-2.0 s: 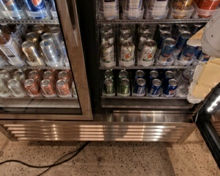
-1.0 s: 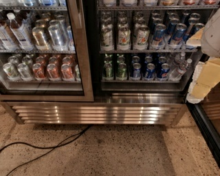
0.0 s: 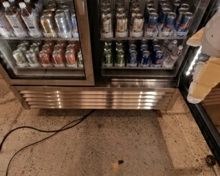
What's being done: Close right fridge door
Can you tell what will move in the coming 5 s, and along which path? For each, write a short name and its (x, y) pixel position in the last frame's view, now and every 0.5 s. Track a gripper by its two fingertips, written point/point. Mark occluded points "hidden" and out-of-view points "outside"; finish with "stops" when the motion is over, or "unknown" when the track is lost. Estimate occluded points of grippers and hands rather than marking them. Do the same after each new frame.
glass fridge door with steel frame: (206, 88) (203, 79) (201, 70) (189, 60) (151, 51) (123, 47) (125, 51) (127, 55) (128, 57) stops
robot gripper: (187, 43)/(192, 101) (188, 43)/(193, 101) (188, 43)/(193, 101) (187, 43)/(192, 101) (187, 43)/(192, 101) (187, 43)/(192, 101) (187, 43)/(192, 101) (188, 43)/(193, 101) (186, 39)/(191, 93) (184, 34)/(188, 82) (186, 28)/(188, 74)

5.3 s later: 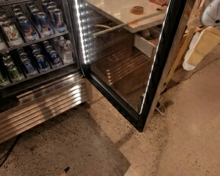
glass fridge door with steel frame: (128, 57) (127, 57) (127, 57) (126, 57) (127, 57) (128, 57) (128, 57) (98, 55) stops
robot gripper: (187, 24)/(187, 69) (186, 27)/(184, 70) (184, 30)/(181, 67) (179, 42)/(179, 58) (178, 47)/(179, 53) (177, 47)/(179, 52) (180, 41)/(184, 45) (179, 40)/(183, 43) (179, 37)/(183, 40) (176, 30)/(180, 33) (173, 23)/(177, 26)

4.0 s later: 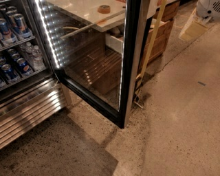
glass fridge door with steel frame: (98, 55) (98, 55) (98, 55) (98, 55) (98, 55) (99, 55) (68, 57) (91, 62) (105, 62) (113, 58) (135, 53)
robot gripper: (179, 37)/(183, 40) (176, 30)/(180, 33) (173, 23)/(177, 26) (165, 19)/(169, 23) (150, 29)/(154, 32) (143, 38)/(147, 41) (141, 40)/(144, 43) stops

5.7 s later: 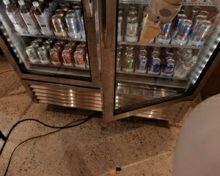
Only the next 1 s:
glass fridge door with steel frame: (157, 54) (160, 57) (162, 57)

